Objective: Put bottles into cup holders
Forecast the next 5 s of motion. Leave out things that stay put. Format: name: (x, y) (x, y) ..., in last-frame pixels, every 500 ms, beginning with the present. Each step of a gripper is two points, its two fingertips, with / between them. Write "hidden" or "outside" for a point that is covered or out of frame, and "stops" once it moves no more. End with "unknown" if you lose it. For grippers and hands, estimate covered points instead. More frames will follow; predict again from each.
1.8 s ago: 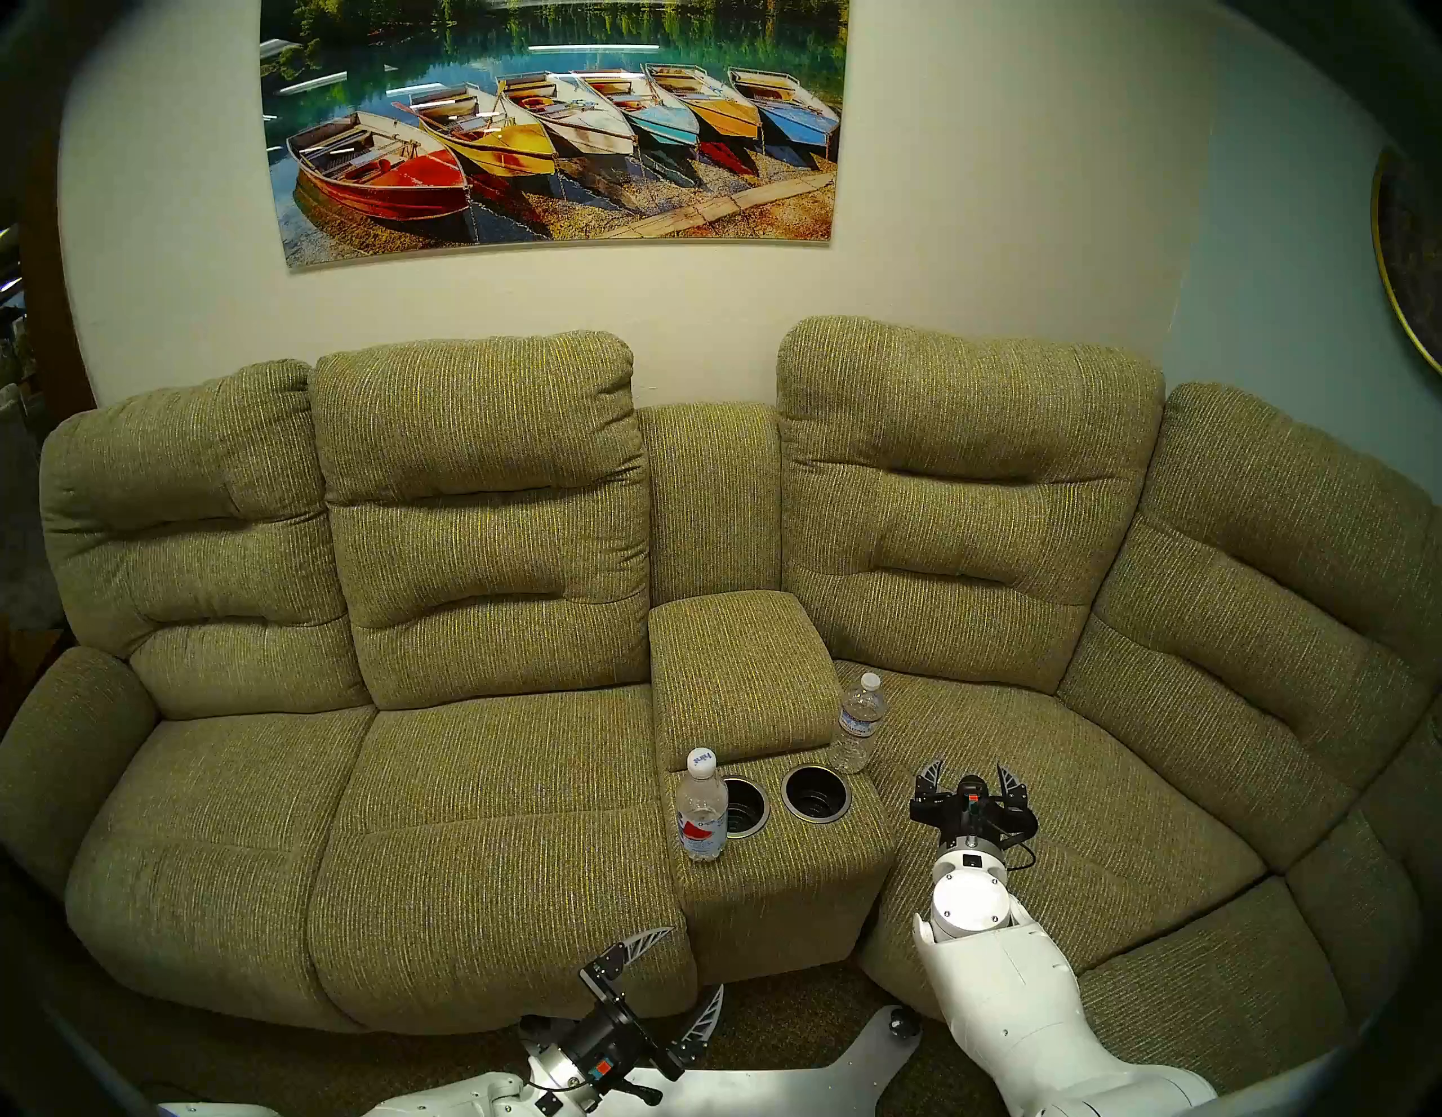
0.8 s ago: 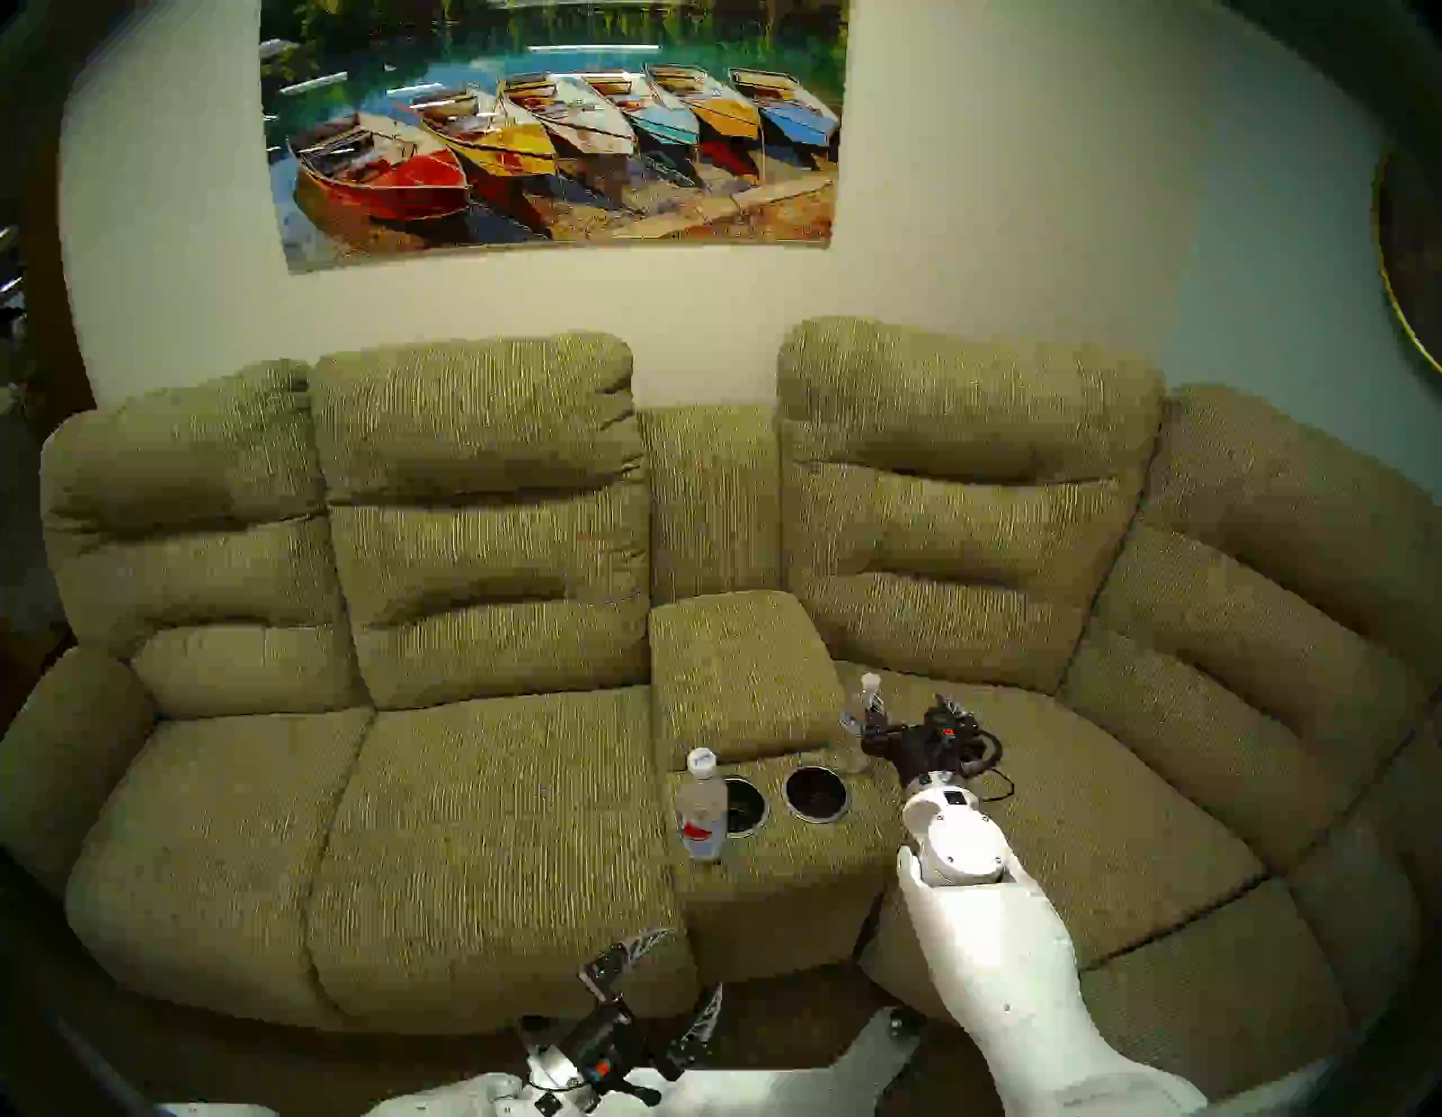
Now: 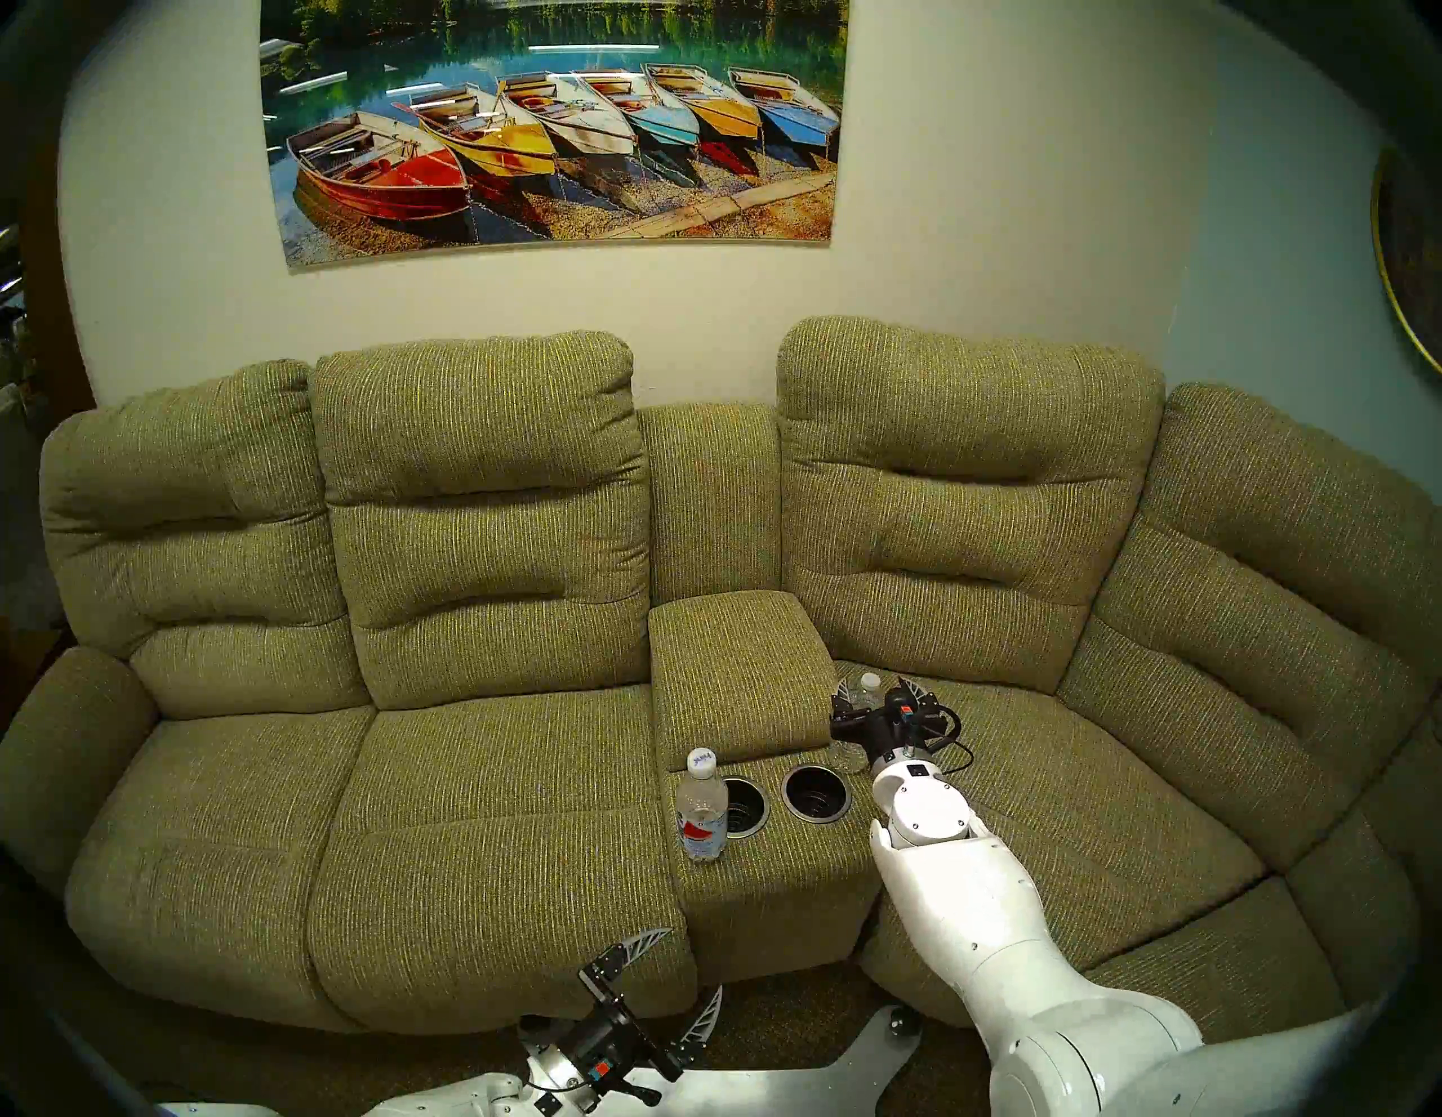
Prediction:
small clear water bottle: (856, 723) (856, 723) (864, 723) (879, 736) (890, 750) (881, 754) (854, 772) (827, 784) stops
robot's right gripper: (893, 695)/(840, 698) (889, 698)/(836, 698) (885, 722)/(842, 719) (890, 729)/(859, 724) (911, 752)/(881, 742) (895, 755)/(866, 745) (866, 779)/(840, 770) (856, 798)/(814, 787) (888, 743)/(836, 724) (977, 746)/(924, 722) (1005, 750)/(950, 731)

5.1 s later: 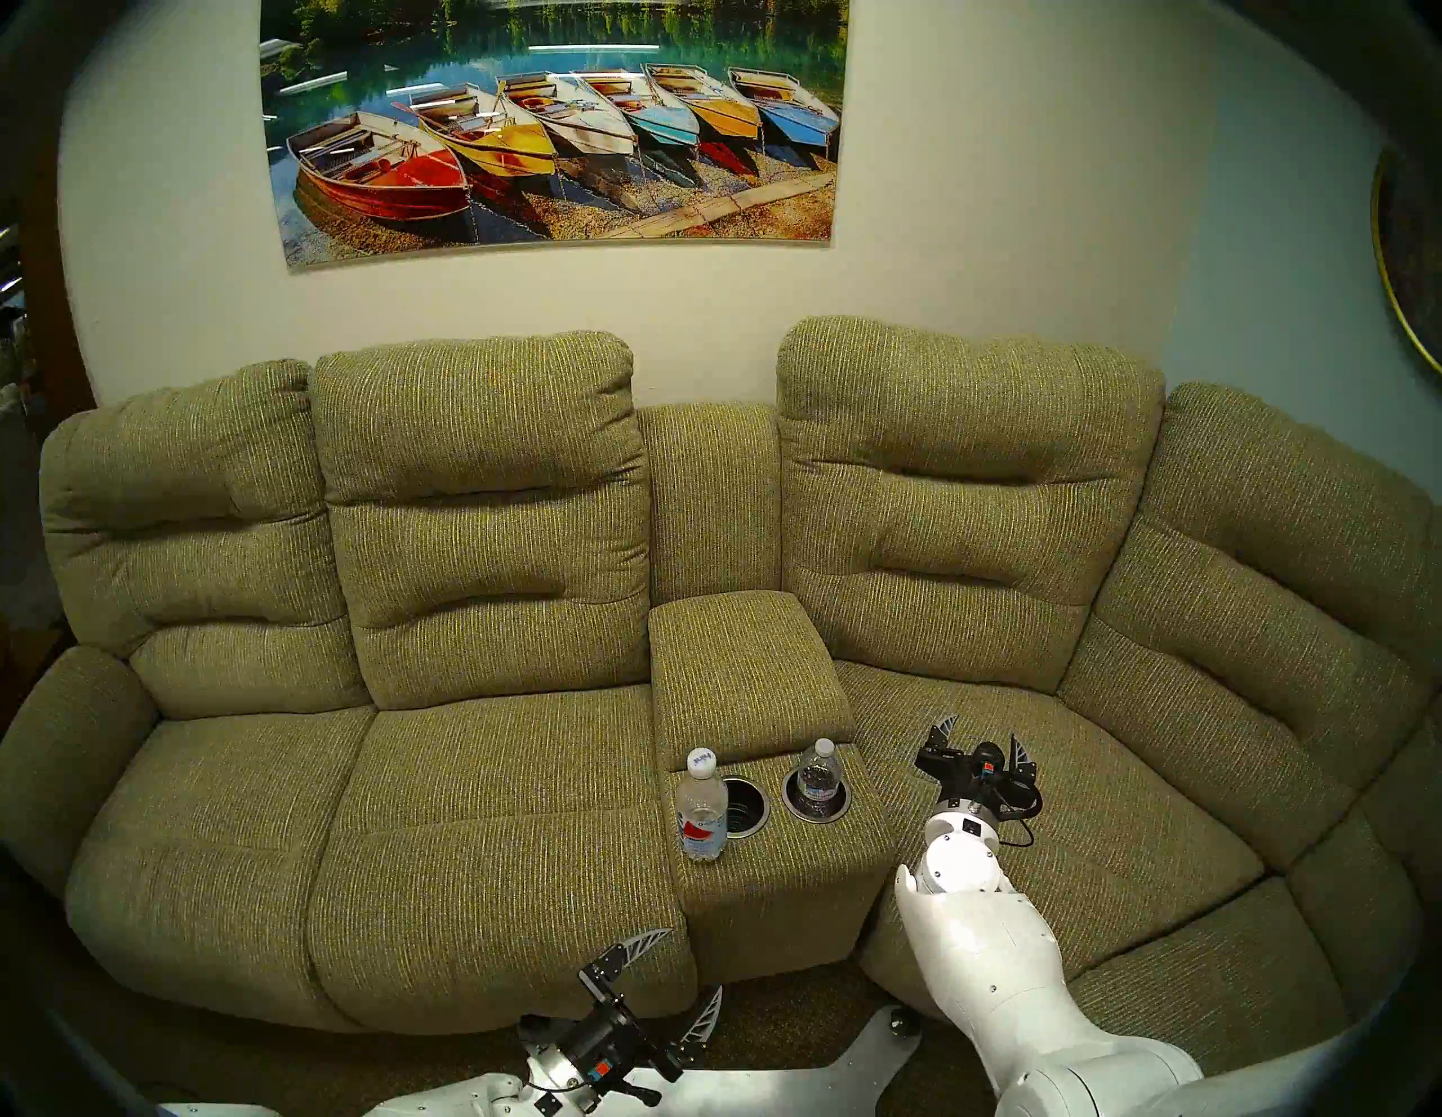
red-labeled water bottle: (701, 808) (701, 808) (701, 808) (701, 808) (701, 808) (701, 808) (701, 808) (701, 808) (702, 802) (707, 788) (714, 773)
robot's left gripper: (670, 950)/(717, 1005) (651, 903)/(696, 958) (648, 824)/(695, 875) (642, 791)/(689, 842) (655, 747)/(703, 793) (669, 753)/(716, 797) (669, 744)/(714, 785) (681, 739)/(726, 777) (701, 725)/(745, 755) (709, 729)/(733, 740) (712, 719)/(730, 725)

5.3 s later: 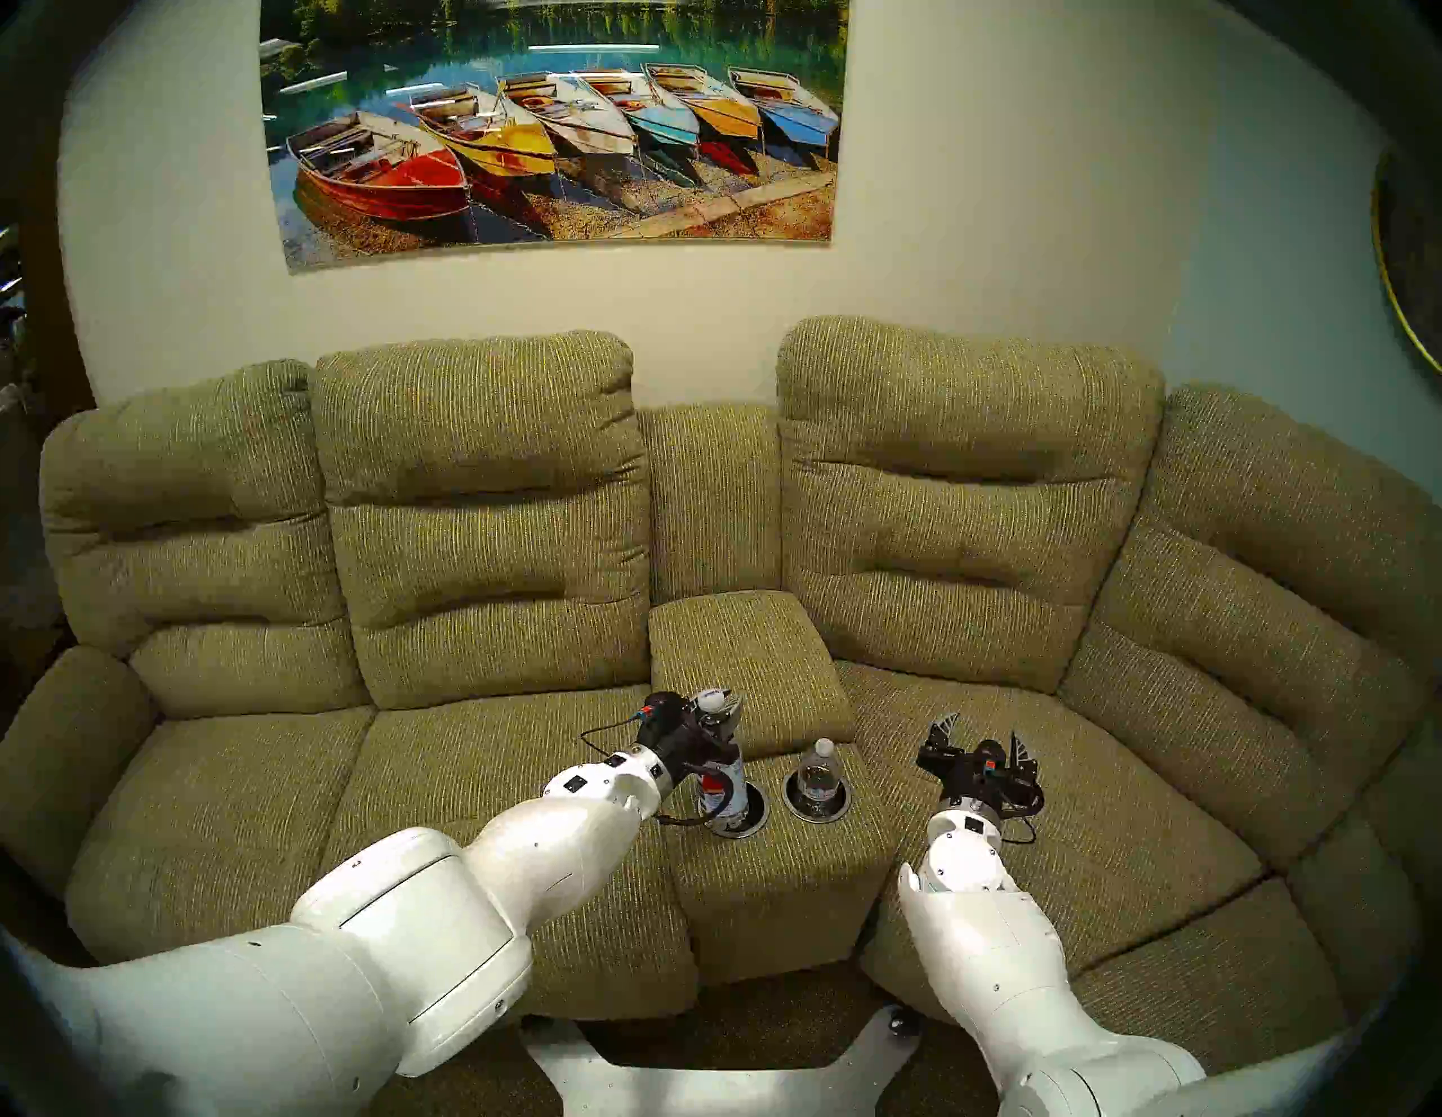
robot's left gripper: (725, 710)/(742, 715) (744, 714)/(761, 721) (742, 727)/(759, 734) (746, 725)/(764, 734) (749, 724)/(766, 734) (750, 728)/(768, 739) (743, 737)/(762, 749) (714, 742)/(733, 753) (705, 745)/(724, 757) (727, 735)/(746, 747) (760, 732)/(777, 745)

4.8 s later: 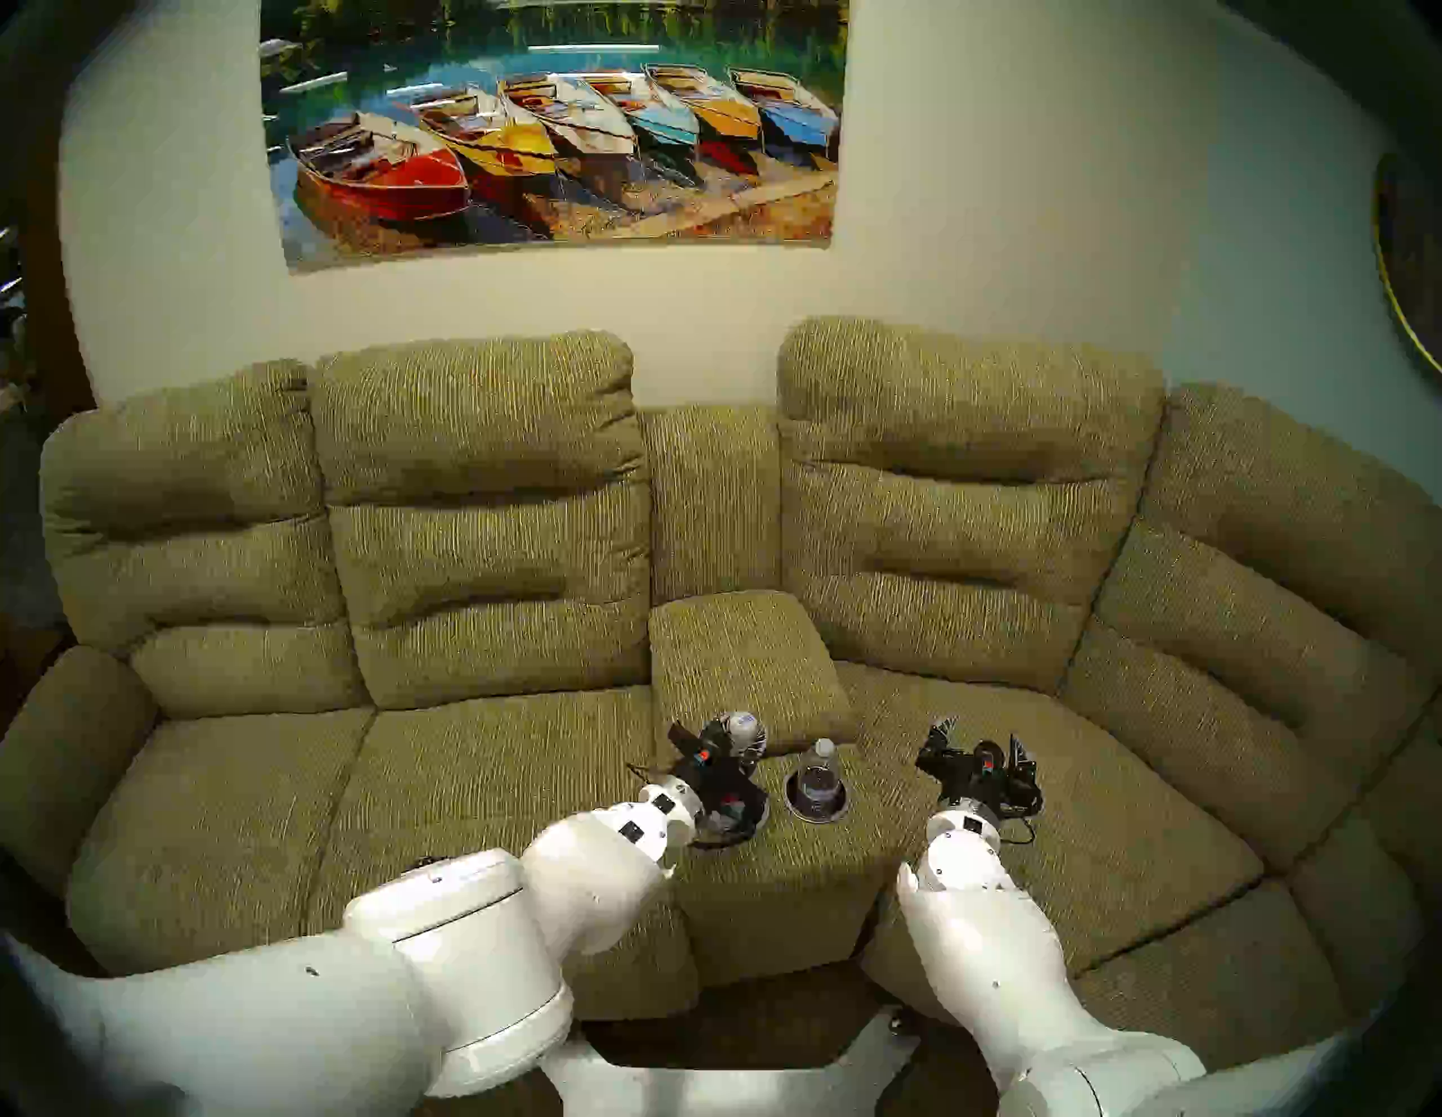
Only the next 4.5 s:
robot's left gripper: (749, 733)/(766, 746) (767, 726)/(783, 740) (763, 735)/(779, 749) (760, 734)/(780, 751) (748, 721)/(791, 756) (747, 719)/(790, 754) (747, 718)/(790, 753) (747, 718)/(790, 752) (752, 700)/(795, 735) (766, 734)/(808, 774)

